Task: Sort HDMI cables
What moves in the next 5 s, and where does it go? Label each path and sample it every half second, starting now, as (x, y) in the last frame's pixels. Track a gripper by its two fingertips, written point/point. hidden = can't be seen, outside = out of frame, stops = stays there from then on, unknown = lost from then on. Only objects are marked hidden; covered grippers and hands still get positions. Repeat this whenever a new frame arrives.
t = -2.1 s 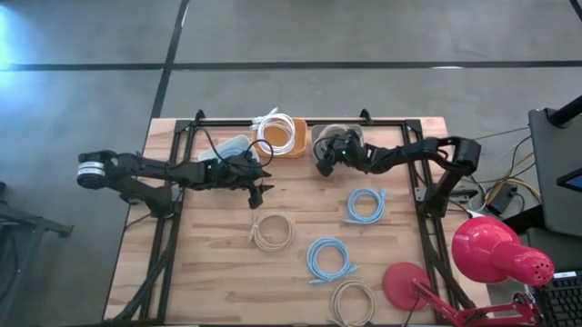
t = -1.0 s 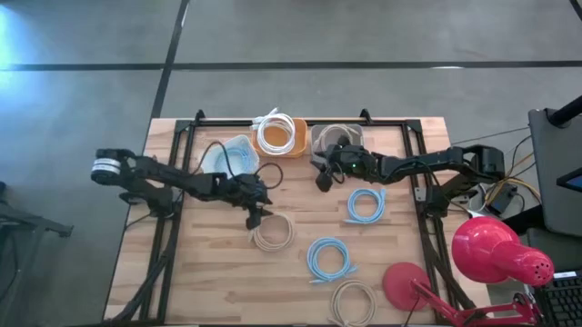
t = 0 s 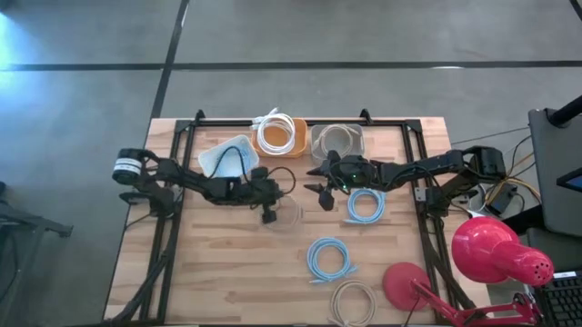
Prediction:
beige coiled cable: (281, 213) (293, 194) (298, 188) (301, 185) (303, 185) (305, 180) (314, 166) (322, 155) (327, 150) (333, 145) (334, 145)
robot's left gripper: (284, 194)/(284, 195) (292, 173)/(293, 174) (293, 168)/(294, 169) (296, 171)/(296, 172) (300, 175)/(301, 177) (298, 171)/(299, 176) (293, 165)/(296, 172) (289, 167)/(293, 175) stops
robot's right gripper: (304, 186)/(306, 175) (304, 180)/(307, 169) (304, 180)/(307, 169) (308, 175)/(312, 165) (310, 173)/(310, 172) (309, 169)/(309, 169) (322, 154)/(323, 153) (338, 139)/(339, 138) (342, 134)/(342, 133) (348, 137)/(349, 135) (344, 141)/(349, 135)

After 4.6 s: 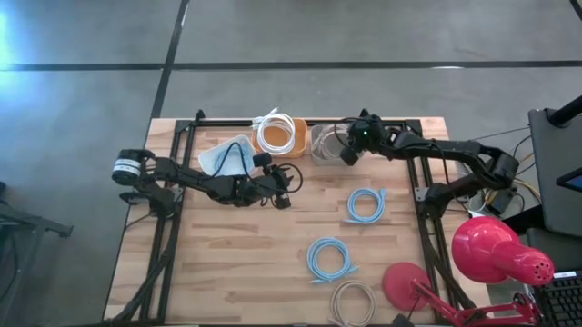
blue coiled cable: (329, 260) (329, 260) (329, 260) (329, 260) (328, 260) (321, 246) (311, 230) (305, 215) (300, 203) (298, 203) (293, 198)
robot's left gripper: (289, 167)/(292, 175) (289, 167)/(292, 175) (289, 167)/(292, 175) (289, 167)/(292, 175) (289, 167)/(292, 175) (288, 168)/(292, 176) (293, 178)/(296, 186) (300, 191)/(301, 198) (297, 184)/(300, 190) stops
robot's right gripper: (347, 139)/(349, 136) (344, 139)/(350, 132) (332, 174)/(334, 165) (329, 235)/(327, 225) (332, 246)/(331, 237) (327, 242)/(326, 237) (315, 212)/(315, 212) (312, 186)/(312, 186) (307, 186)/(307, 186) (304, 190)/(304, 190) (304, 193)/(304, 189)

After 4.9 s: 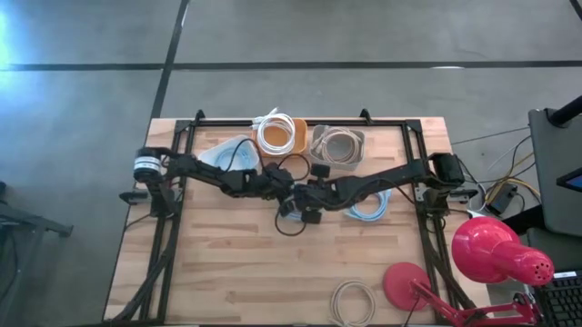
blue coiled cable: (296, 203) (278, 181) (254, 162) (234, 154) stops
blue coiled cable: (367, 203) (367, 203) (367, 203) (367, 203) (367, 203) (367, 203) (367, 203) (367, 203) (366, 203) (363, 203) (332, 192)
robot's left gripper: (296, 189)/(296, 189) (278, 175)/(278, 176) (238, 144)/(239, 144) (219, 143)/(220, 144) (216, 151)/(219, 152) (213, 148)/(221, 152) (210, 141)/(219, 146) (207, 136)/(217, 141) (208, 136)/(218, 141) (210, 134)/(220, 139) (233, 146)/(240, 152)
robot's right gripper: (304, 192)/(304, 189) (305, 196)/(307, 188) (304, 196)/(307, 187) (304, 196)/(307, 187) (304, 195)/(307, 186) (305, 195)/(307, 186) (326, 192)/(329, 184) (337, 202)/(342, 194) (350, 214)/(356, 208) (348, 212)/(351, 209) (325, 207)/(325, 207)

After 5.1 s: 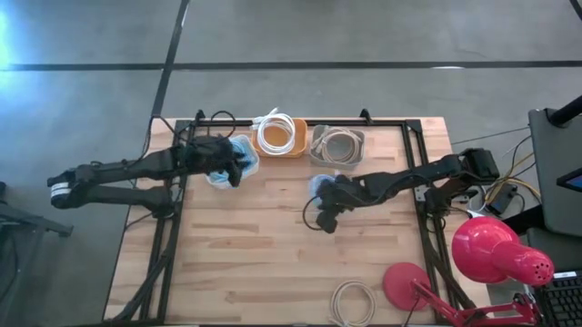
blue coiled cable: (326, 190) (291, 184) (294, 182) (297, 179) (298, 175) (299, 171) (299, 169) (300, 170) (301, 171) (300, 172) (294, 176)
robot's left gripper: (242, 152)/(247, 159) (270, 175)/(272, 183) (279, 183)/(280, 190) (282, 184)/(282, 191) (283, 183)/(283, 191) (285, 185)/(284, 193) (285, 182)/(285, 191) (286, 181)/(285, 190) stops
robot's right gripper: (319, 207)/(319, 207) (288, 205)/(288, 204) (287, 201)/(287, 200) (288, 193)/(288, 193) (288, 190)/(288, 189) (289, 184)/(289, 184) (294, 186)/(294, 185) (291, 190)/(291, 189) (291, 192)/(291, 191) (293, 191)/(293, 191) (285, 195)/(285, 195)

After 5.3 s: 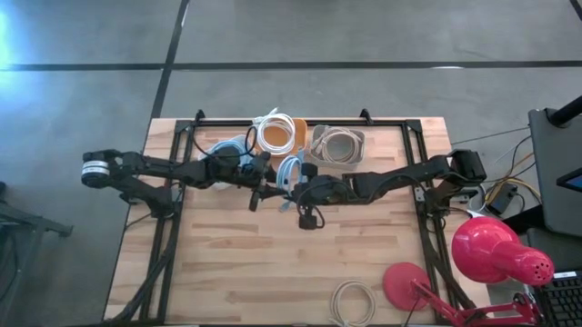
blue coiled cable: (233, 158) (233, 158) (233, 158) (233, 158) (233, 158) (233, 158) (234, 158) (228, 152) (222, 145) (218, 144) (216, 144)
blue coiled cable: (291, 177) (290, 178) (287, 175) (284, 173) (251, 163) (239, 159) (232, 158) (226, 150) (219, 141) (216, 136) (214, 134)
translucent white container: (230, 162) (230, 162) (230, 162) (230, 162) (230, 162) (230, 161) (231, 161) (226, 156) (220, 149) (216, 147) (216, 146)
blue coiled cable: (233, 162) (233, 162) (233, 162) (233, 162) (233, 162) (233, 162) (233, 162) (228, 156) (221, 150) (217, 148) (216, 147)
robot's left gripper: (288, 180)/(287, 189) (288, 186)/(285, 195) (289, 180)/(287, 188) (287, 184)/(287, 187) (257, 175)/(257, 176) (246, 173)/(246, 175) (238, 168)/(239, 169) (237, 164)/(237, 165) (230, 146)/(232, 147) (224, 140)/(229, 142) (221, 132)/(227, 134)
robot's right gripper: (285, 196)/(285, 196) (285, 196)/(285, 196) (284, 195)/(284, 194) (287, 196)/(288, 188) (291, 195)/(292, 186) stops

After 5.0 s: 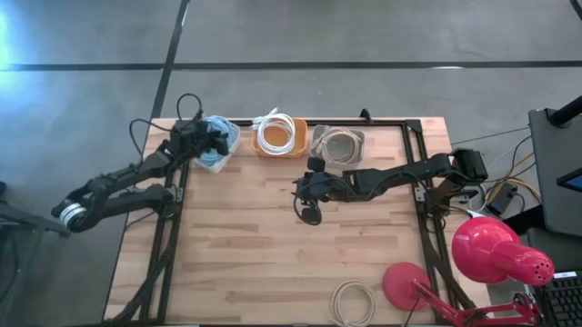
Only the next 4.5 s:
robot's left gripper: (221, 132)/(227, 134) (215, 125)/(222, 127) (212, 132)/(219, 134) (208, 132)/(215, 134) (230, 127)/(235, 130) (244, 144)/(247, 150) stops
robot's right gripper: (292, 192)/(293, 184) (292, 192)/(293, 184) (292, 192)/(293, 184) (292, 192)/(293, 184) (293, 192)/(294, 184) (317, 218)/(317, 211) (351, 267)/(351, 261) (355, 283)/(356, 278) (354, 290)/(354, 284) (352, 287)/(353, 285)

